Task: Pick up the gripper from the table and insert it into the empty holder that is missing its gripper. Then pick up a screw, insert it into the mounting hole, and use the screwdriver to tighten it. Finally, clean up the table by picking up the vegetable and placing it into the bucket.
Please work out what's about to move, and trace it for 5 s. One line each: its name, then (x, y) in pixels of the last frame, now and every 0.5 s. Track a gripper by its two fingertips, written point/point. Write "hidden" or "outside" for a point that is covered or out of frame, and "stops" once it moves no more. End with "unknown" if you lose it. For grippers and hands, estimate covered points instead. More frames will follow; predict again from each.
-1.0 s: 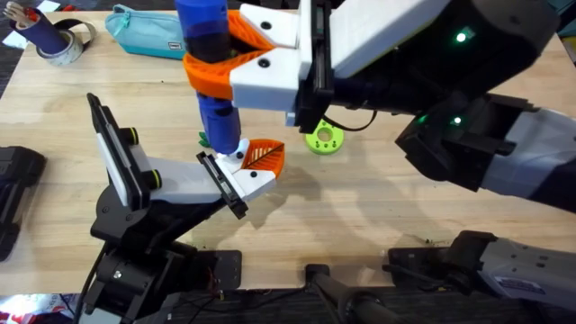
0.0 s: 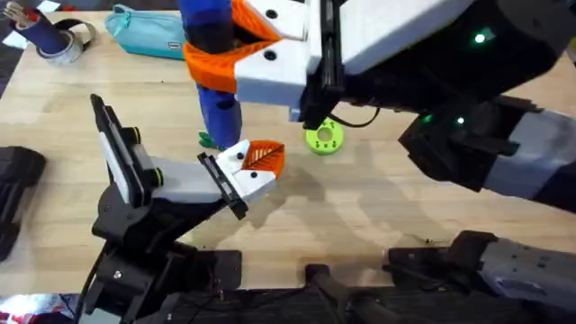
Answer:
blue electric screwdriver: (213, 65) (219, 64) (225, 68) (226, 73) (226, 75) (225, 75) (220, 78) (216, 77) (239, 49) (282, 49) (339, 67)
right gripper: (184, 47)/(200, 13) (191, 46)/(206, 12) (198, 50)/(211, 16) (199, 58)/(213, 24) (199, 59)/(213, 25) (198, 60)/(212, 26) (192, 64)/(205, 29) (189, 65)/(202, 28) (214, 22)/(228, 8) (259, 23)/(272, 13) (317, 55)/(326, 34)

